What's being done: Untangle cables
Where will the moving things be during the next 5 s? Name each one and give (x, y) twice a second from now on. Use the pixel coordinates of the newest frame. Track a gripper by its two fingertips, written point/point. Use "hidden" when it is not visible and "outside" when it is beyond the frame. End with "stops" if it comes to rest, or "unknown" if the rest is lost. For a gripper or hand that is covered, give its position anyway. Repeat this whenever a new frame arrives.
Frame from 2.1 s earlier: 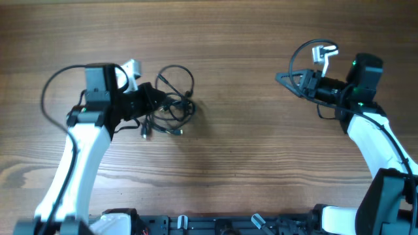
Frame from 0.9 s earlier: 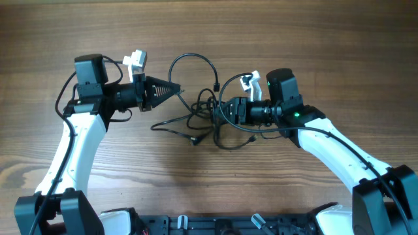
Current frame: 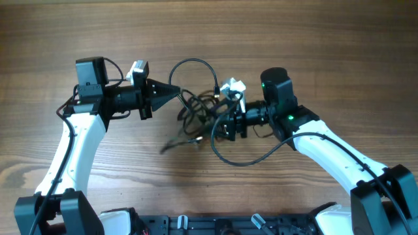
black cable: (197, 90) (196, 91) (193, 90) (192, 90) (192, 93) (188, 106) (193, 108) (193, 102) (202, 96) (247, 88) (296, 95)
black cable: (206, 116) (207, 116) (206, 118) (205, 119) (202, 124) (202, 127) (202, 127) (193, 117) (180, 108) (157, 101) (157, 99)
black cable: (187, 127) (186, 123) (177, 115) (176, 115) (174, 115) (195, 123) (195, 124) (185, 120) (172, 115) (149, 112) (149, 111)
robot's left gripper: (179, 91)/(179, 91) (173, 89)/(173, 89) (172, 88)/(172, 88) (172, 89)/(172, 89) (172, 88)/(172, 88) (144, 113)/(160, 91) (163, 117)/(184, 114) (191, 117)/(197, 119) (148, 107)/(149, 106) (129, 110)/(130, 110) (130, 110)/(131, 110)
robot's right gripper: (204, 129)/(206, 114) (211, 128)/(220, 112) (207, 122)/(214, 100) (196, 120)/(200, 105) (200, 108)/(200, 107) (210, 113)/(210, 113) (212, 112)/(212, 112) (213, 112)/(213, 112) (222, 87)/(222, 87) (294, 70)/(294, 70) (333, 102)/(333, 103)

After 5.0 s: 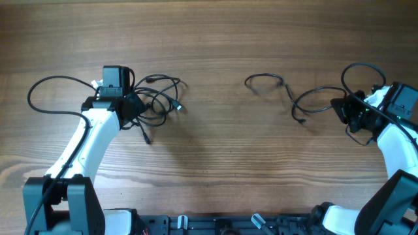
black cable: (297, 95) (281, 98) (272, 97) (272, 97) (271, 97) (285, 101) (320, 108) (351, 115) (357, 114) stops
robot's left gripper: (130, 110)/(131, 110) (131, 110)/(132, 109) (131, 110)/(135, 108) (131, 110)/(135, 108) (132, 110)/(135, 107) (132, 110)/(136, 108) (133, 111)/(137, 108) (133, 110)/(137, 108) (122, 118)/(147, 100) stops
robot's right gripper: (332, 102)/(333, 102) (310, 106)/(314, 111) (287, 102)/(312, 115) (281, 96)/(304, 107) (265, 88)/(290, 93) (257, 98)/(285, 100) (292, 99)/(309, 104) (362, 106)/(375, 118) (351, 80)/(374, 102) stops

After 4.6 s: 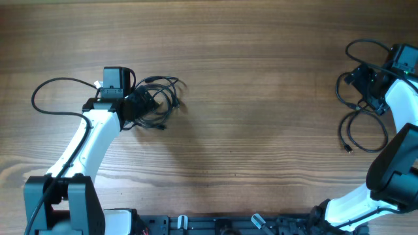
robot's left gripper: (122, 118)/(147, 100) (122, 118)/(147, 100) (122, 118)/(147, 100) (122, 118)/(147, 100) (125, 116)/(149, 99) (136, 102)/(136, 102) (138, 102)/(143, 99) (138, 108)/(143, 104) (132, 111)/(138, 108) (136, 117)/(139, 115) (142, 97)/(142, 96)

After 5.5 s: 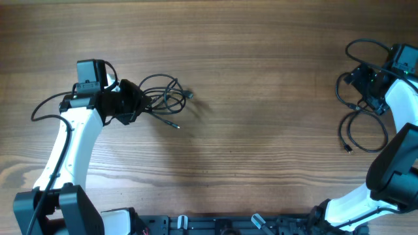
black cable: (166, 96) (160, 96) (164, 95) (174, 94) (172, 96) (171, 97) (172, 98) (182, 99) (201, 97) (210, 99) (218, 101)
robot's left gripper: (149, 100)/(150, 99) (145, 97)/(145, 96) (153, 90)/(153, 89) (166, 92)/(167, 91) (160, 92)/(161, 92) (160, 92)/(160, 92) (159, 92)/(159, 92) (156, 91)/(156, 91) (160, 93)/(160, 93) (153, 92)/(153, 92) (150, 93)/(150, 93)
robot's right gripper: (351, 80)/(373, 102) (362, 57)/(383, 81) (342, 59)/(350, 83) (228, 102)/(239, 109) (167, 118)/(182, 127) (166, 100)/(178, 117) (187, 108)/(187, 108) (225, 110)/(225, 110) (266, 106)/(266, 106) (278, 106)/(279, 106) (271, 91)/(295, 105)

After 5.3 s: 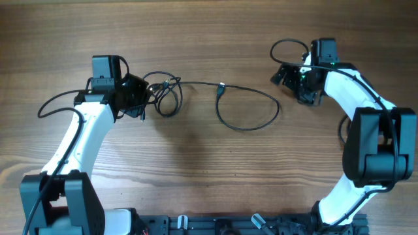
black cable: (223, 102) (223, 102) (223, 102) (223, 102) (223, 102) (223, 101) (223, 101) (223, 101) (223, 101) (224, 102) (214, 103)
black cable: (161, 97) (161, 97) (161, 97) (161, 97) (161, 96) (165, 93) (166, 93) (166, 93) (166, 93) (165, 97) (175, 106)
robot's left gripper: (150, 93)/(150, 93) (150, 93)/(150, 93) (150, 93)/(150, 93) (150, 93)/(150, 93) (152, 93)/(152, 93) (158, 91)/(159, 91) stops
robot's right gripper: (272, 80)/(295, 95) (273, 64)/(294, 78) (273, 64)/(294, 77) (266, 77)/(282, 86) (220, 90)/(228, 94) (189, 95)/(202, 99) (170, 114)/(184, 110) (162, 113)/(178, 105) (155, 116)/(170, 106) (163, 113)/(164, 113) (195, 98)/(195, 99)

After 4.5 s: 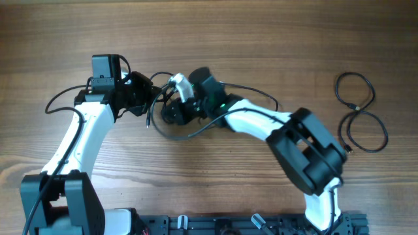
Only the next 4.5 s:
black cable: (224, 102) (214, 103) (199, 104) (218, 105) (223, 110) (225, 113) stops
black cable: (165, 97) (175, 106) (154, 85) (158, 91) (168, 102) (175, 113) (182, 110) (184, 107) stops
robot's left gripper: (159, 90)/(159, 90) (158, 90)/(158, 90) (145, 92)/(145, 92) (142, 93)/(142, 93) (152, 102)/(152, 102) (168, 110)/(168, 110) (178, 106)/(178, 106) (175, 108)/(180, 96) (161, 110)/(166, 104) (154, 103)/(161, 96)
robot's right gripper: (163, 113)/(164, 113) (195, 98)/(195, 99) (251, 104)/(251, 104) (263, 104)/(271, 108) (237, 84)/(250, 83) (181, 103)/(197, 103) (183, 108)/(186, 108) (186, 106)/(186, 106) stops

